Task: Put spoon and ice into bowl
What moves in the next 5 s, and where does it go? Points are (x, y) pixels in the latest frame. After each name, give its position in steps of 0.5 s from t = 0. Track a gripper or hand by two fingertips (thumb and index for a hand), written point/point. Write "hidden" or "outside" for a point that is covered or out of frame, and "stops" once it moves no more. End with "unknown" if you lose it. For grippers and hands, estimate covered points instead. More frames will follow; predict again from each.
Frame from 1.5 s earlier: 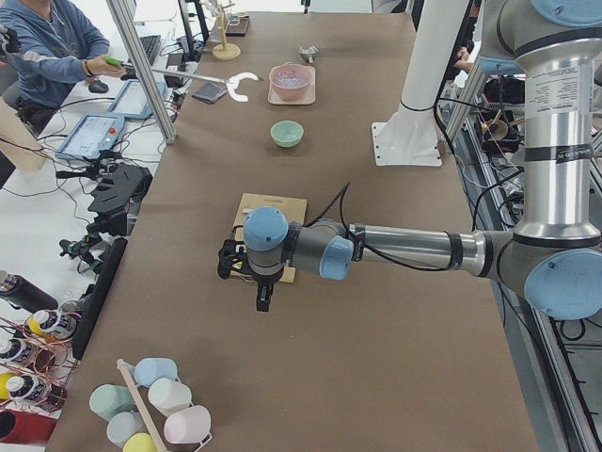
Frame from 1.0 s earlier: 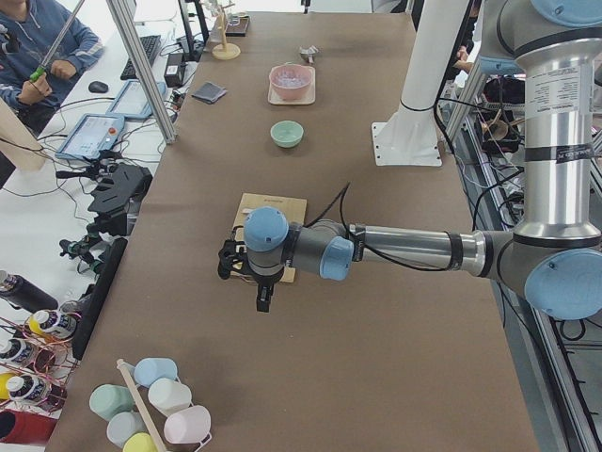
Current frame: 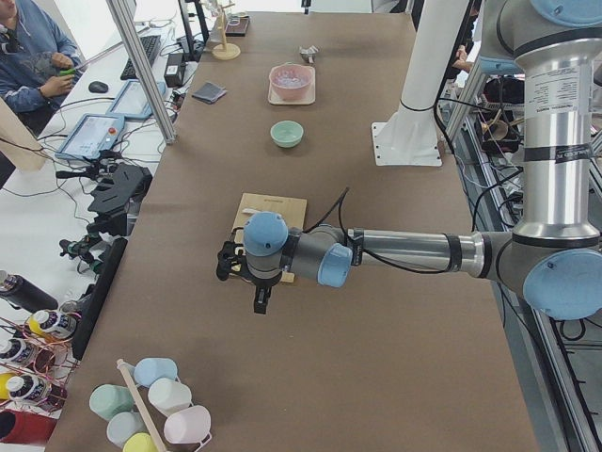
white spoon: (264, 215) hidden hidden hidden (264, 215) (264, 215) (264, 215) (266, 185) (267, 153) (272, 131) (279, 121)
left gripper: (260, 314)/(261, 310) (253, 300)/(254, 297) (246, 287)/(247, 283) (241, 256)/(243, 252) (239, 226)/(240, 221) (242, 223)/(244, 217) (246, 220)/(248, 214) (250, 188)/(252, 183) (254, 155)/(255, 151) (261, 133)/(262, 129) (270, 123)/(271, 119)
right gripper: (306, 14)/(308, 14) (304, 15)/(306, 15) (303, 16)/(305, 16) (300, 30)/(302, 29) (297, 46)/(299, 45) (298, 55)/(300, 53) (298, 64)/(300, 62) (297, 68)/(299, 66) (295, 72)/(297, 70) (295, 76)/(297, 74) (295, 79)/(297, 77)
hand on the left: (71, 77)/(73, 84) (66, 84)/(70, 90) (61, 92)/(67, 96) (61, 92)/(67, 95) stops
hand on the right: (62, 64)/(71, 67) (53, 41)/(56, 38) (44, 18)/(42, 9) (43, 14)/(39, 3) stops

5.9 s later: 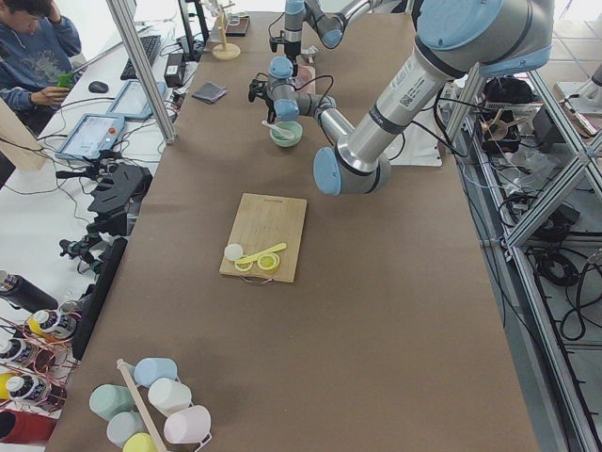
clear ice cube: hidden hidden hidden hidden (288, 73) (287, 84) (285, 100) (284, 107) (285, 121) (286, 138) (286, 139)
left gripper: (270, 127)/(271, 123) (268, 129)/(269, 124) (267, 130)/(268, 125) (265, 133)/(266, 128) (262, 133)/(263, 128) (251, 151)/(252, 146) (237, 178)/(238, 173) (231, 197)/(233, 191) (228, 228)/(229, 223) (226, 269)/(228, 263) (224, 292)/(226, 285)
right gripper: (292, 81)/(293, 79) (291, 81)/(293, 80) (290, 81)/(292, 80) (289, 81)/(291, 80) (287, 76)/(289, 75) (286, 84)/(288, 83) (284, 99)/(286, 98) (283, 107)/(285, 106) (283, 83)/(285, 82) (282, 37)/(284, 36) (290, 20)/(292, 19)
hand on the right: (49, 11)/(45, 2) (49, 11)/(46, 2) (50, 10)/(46, 2) (50, 9)/(46, 1) (53, 8)/(48, 1) (65, 18)/(65, 13) (75, 27)/(79, 25) (59, 10)/(57, 7) (52, 3)/(48, 0) (52, 2)/(48, 0) outside

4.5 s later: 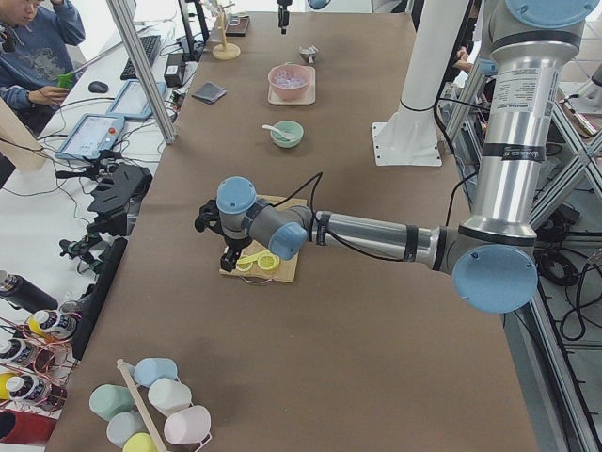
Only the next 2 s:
left gripper: (226, 271)/(228, 266) (223, 293)/(226, 287) (222, 306)/(225, 299) (223, 302)/(226, 296) (224, 299)/(227, 292)
right gripper: (282, 34)/(284, 33) (290, 19)/(292, 18) (295, 9)/(297, 8) stops

